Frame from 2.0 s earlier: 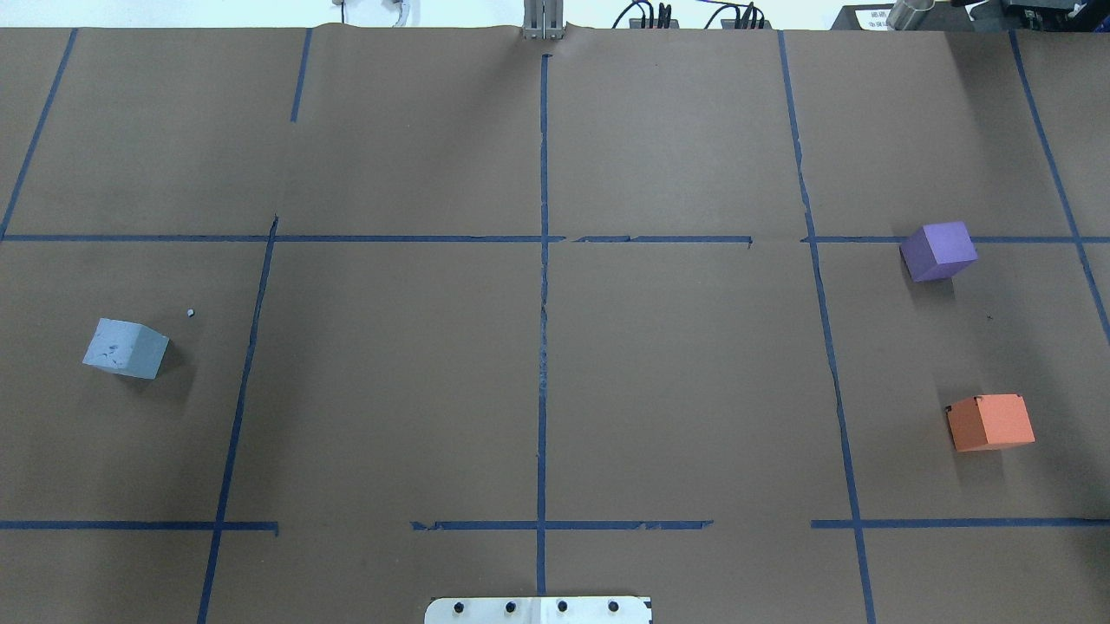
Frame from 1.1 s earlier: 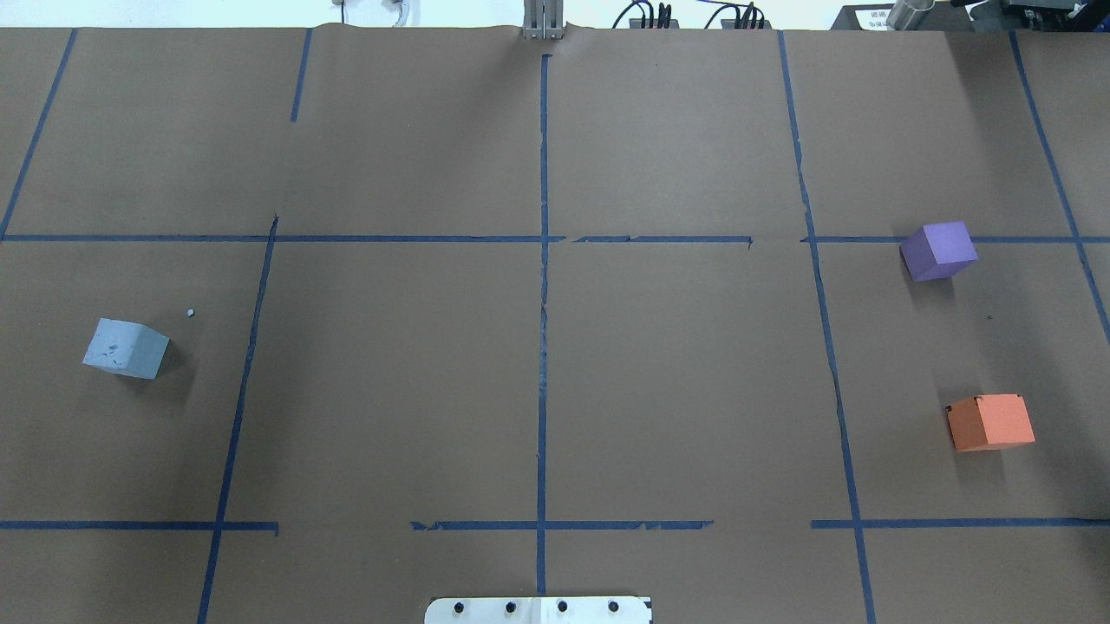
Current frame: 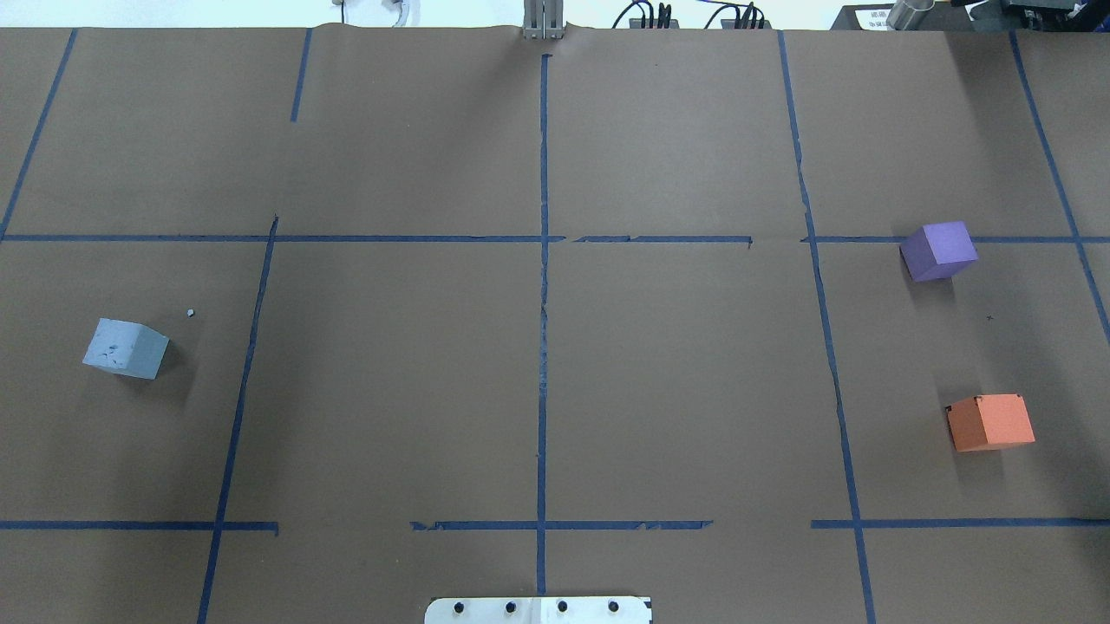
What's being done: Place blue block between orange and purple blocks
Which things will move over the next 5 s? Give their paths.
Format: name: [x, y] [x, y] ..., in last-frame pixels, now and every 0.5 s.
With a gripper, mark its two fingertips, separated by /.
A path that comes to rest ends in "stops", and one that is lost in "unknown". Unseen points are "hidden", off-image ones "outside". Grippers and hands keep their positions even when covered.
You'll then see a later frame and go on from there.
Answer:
light blue block: [127, 348] [127, 348] [127, 348] [127, 348] [127, 348] [195, 333] [411, 324] [481, 332] [552, 340] stops
robot's left gripper: outside outside [34, 315]/[97, 331] [80, 341]/[143, 355] [99, 340]/[157, 354] [174, 324]/[211, 327] [395, 320]/[435, 322] [518, 335]/[558, 337] [528, 336]/[574, 338] [511, 291]/[577, 293] [379, 232]/[448, 234]
robot's right gripper: outside outside outside outside outside outside outside outside outside [958, 260]/[1021, 254] [724, 290]/[792, 294]

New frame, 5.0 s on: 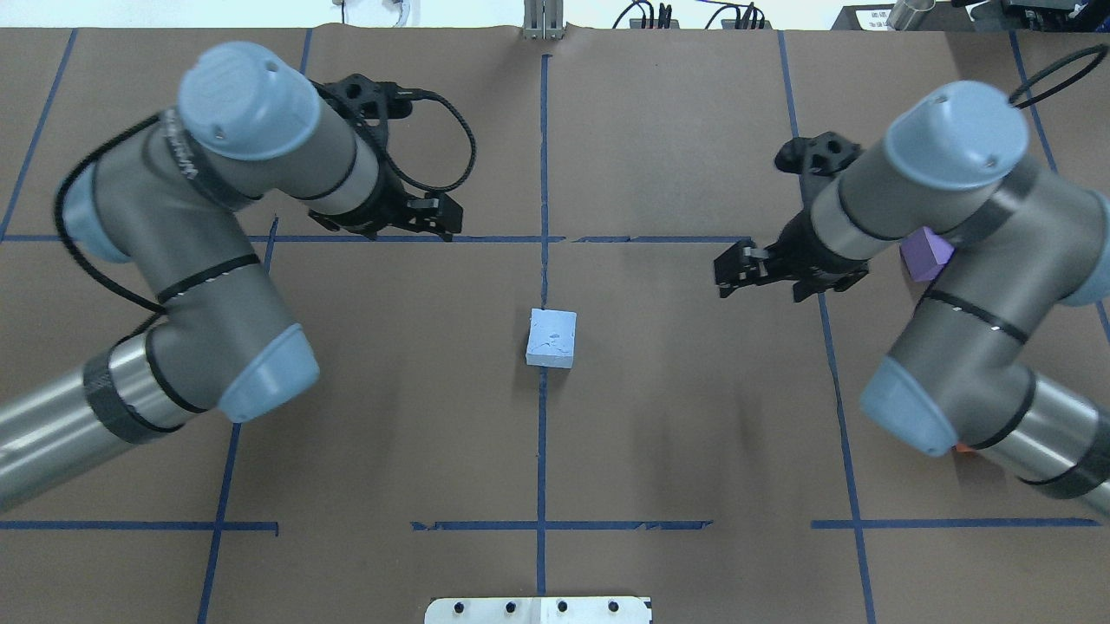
light blue block: [552, 340] [552, 340] [552, 340] [561, 342] [571, 344] [688, 333] [885, 331] [950, 346] [958, 348] stops
robot's left gripper: [379, 232]/[448, 234] [274, 228]/[343, 234] [263, 231]/[332, 238] stops
robot's right gripper: [724, 290]/[792, 294] [557, 308]/[623, 321] [525, 313]/[589, 326] [525, 323]/[587, 335] [540, 330]/[582, 338] [661, 318]/[700, 324] [851, 323]/[893, 321] [926, 339]/[968, 337] [928, 341]/[968, 338] [929, 337]/[969, 334] [929, 326]/[996, 323]

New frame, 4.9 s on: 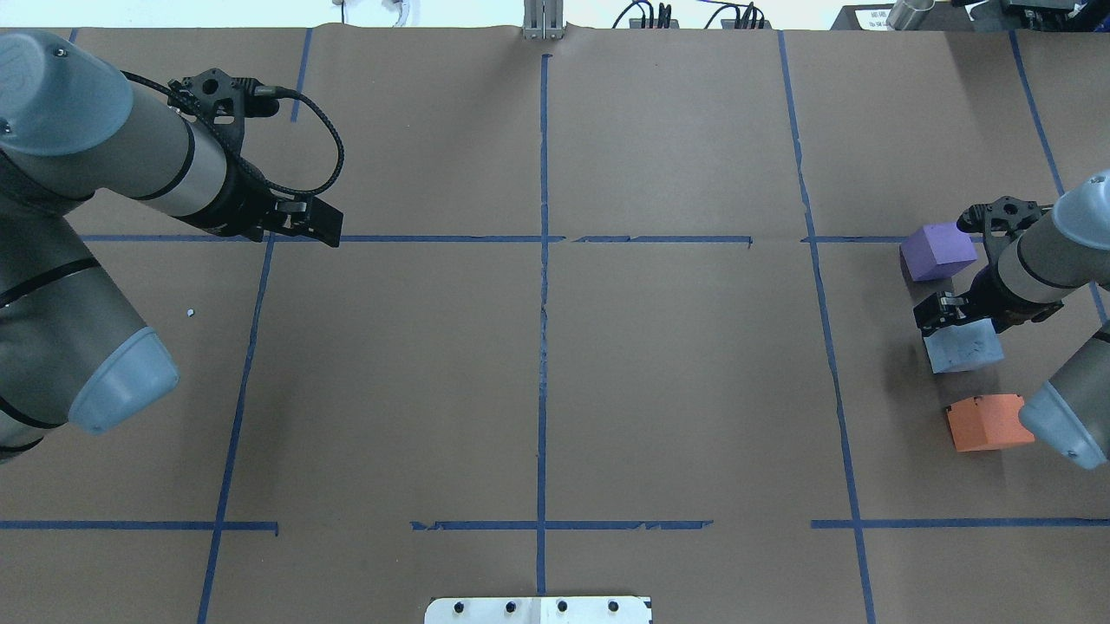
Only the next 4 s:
robot's left gripper: [264, 233]/[335, 238] [234, 245]/[304, 251] [81, 238]/[150, 261] outside outside outside outside outside outside
robot's right gripper: [925, 332]/[986, 328] [972, 301]/[1042, 302] [1104, 265]/outside outside outside outside outside outside outside

